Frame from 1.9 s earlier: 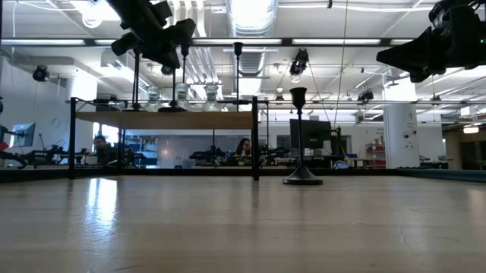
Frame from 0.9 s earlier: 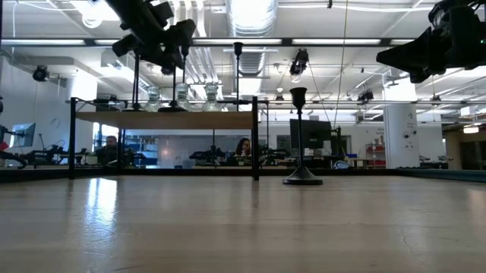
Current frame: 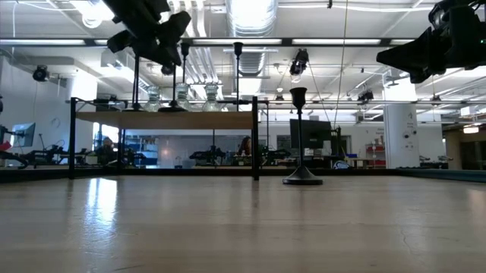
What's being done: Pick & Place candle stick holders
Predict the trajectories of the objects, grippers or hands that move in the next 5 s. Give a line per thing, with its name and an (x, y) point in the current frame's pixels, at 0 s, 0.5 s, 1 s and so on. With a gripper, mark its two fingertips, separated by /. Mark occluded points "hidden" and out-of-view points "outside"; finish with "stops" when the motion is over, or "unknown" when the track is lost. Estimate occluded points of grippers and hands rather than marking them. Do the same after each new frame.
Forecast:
black metal candlestick holder: (301, 138) (301, 138) (301, 138) (301, 138) (301, 138) (299, 131) (292, 115) (286, 98) (265, 61) (253, 43) (250, 38)
robot's left gripper: (170, 65)/(179, 64) (168, 50)/(175, 47) (151, 26)/(154, 19) (150, 42)/(152, 38) (151, 42)/(152, 38) (149, 46)/(151, 42) (149, 47)/(151, 43) (160, 42)/(163, 37) (203, 41)/(210, 39) (238, 32)/(247, 28) (247, 27)/(255, 21)
robot's right gripper: (378, 57)/(377, 59) (378, 58)/(377, 59) (369, 85)/(368, 86) (346, 91)/(345, 92) (327, 105)/(327, 107) (302, 123)/(305, 124) (289, 126)/(292, 127) (282, 89)/(282, 89) (258, 30)/(258, 30) (247, 22)/(247, 23) (246, 12)/(246, 12)

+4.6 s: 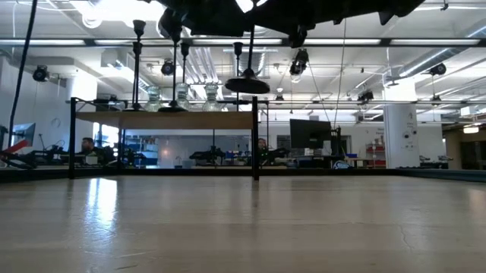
black metal candlestick holder: (251, 41) (250, 37) (248, 33) (224, 29) (213, 28) (202, 27) (199, 41) (203, 44) (219, 52) (225, 52) (227, 54)
robot's left gripper: (240, 34)/(249, 30) (248, 25)/(256, 20) (254, 24)/(255, 23) (236, 16)/(237, 16) (219, 18)/(220, 17) (209, 15)/(210, 15) (204, 34)/(205, 34) (202, 37)/(204, 37) (222, 43)/(224, 43) (228, 39)/(230, 39) (227, 42)/(228, 42)
robot's right gripper: (246, 18)/(246, 18) (246, 11)/(246, 12) (245, 5)/(245, 5) (304, 6)/(302, 10) (354, 30)/(353, 32) (372, 61)/(372, 62) (376, 72)/(377, 72) stops

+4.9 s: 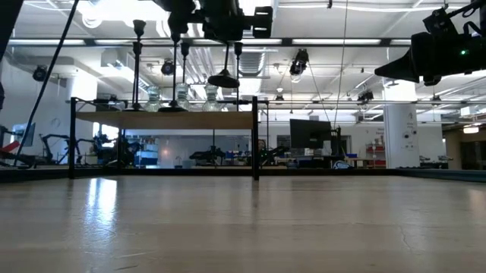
black metal candlestick holder: (227, 53) (226, 58) (224, 62) (217, 63) (215, 64) (214, 68) (213, 72) (216, 74) stops
robot's left gripper: (227, 41)/(228, 41) (225, 46)/(227, 46) (224, 51)/(225, 51) (217, 51)/(218, 51) (214, 54)/(215, 54) (214, 60)/(215, 60) (212, 63)/(213, 63) (215, 64)/(217, 65) (218, 68)/(219, 68) (216, 71)/(217, 71) (215, 72)/(218, 72)

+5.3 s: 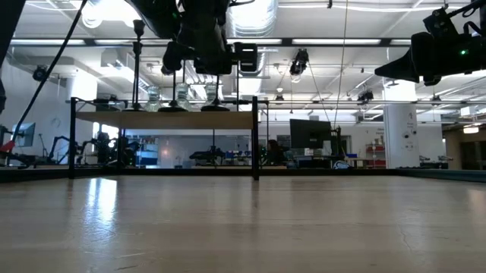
robot's left gripper: (217, 72)/(219, 72) (217, 72)/(219, 72) (214, 72)/(219, 72) (214, 72)/(219, 72) (215, 72)/(219, 72) (214, 71)/(219, 72) (212, 70)/(221, 71) (212, 69)/(221, 70) (211, 66)/(221, 68) (210, 63)/(220, 64) (212, 59)/(222, 60)

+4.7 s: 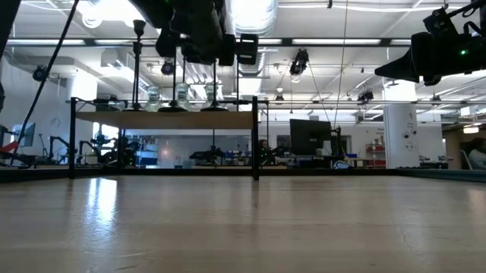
robot's left gripper: (211, 62)/(221, 63) (212, 58)/(223, 59) (216, 51)/(226, 52) (232, 23)/(239, 25) (198, 20)/(198, 19) (151, 28)/(151, 28) (155, 60)/(155, 60) (144, 73)/(144, 73) (123, 87)/(123, 87) (119, 76)/(119, 76) (120, 76)/(120, 76)

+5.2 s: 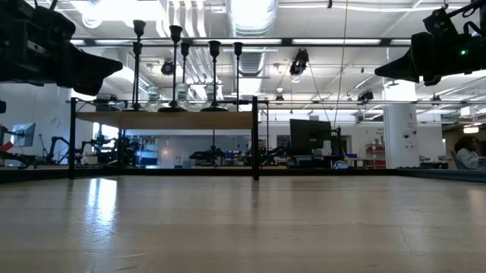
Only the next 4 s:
robot's right gripper: (376, 72)/(377, 73) (376, 72)/(377, 73) (375, 81)/(376, 82) (373, 89)/(374, 90) (384, 68)/(382, 69) (378, 74)/(377, 76) stops

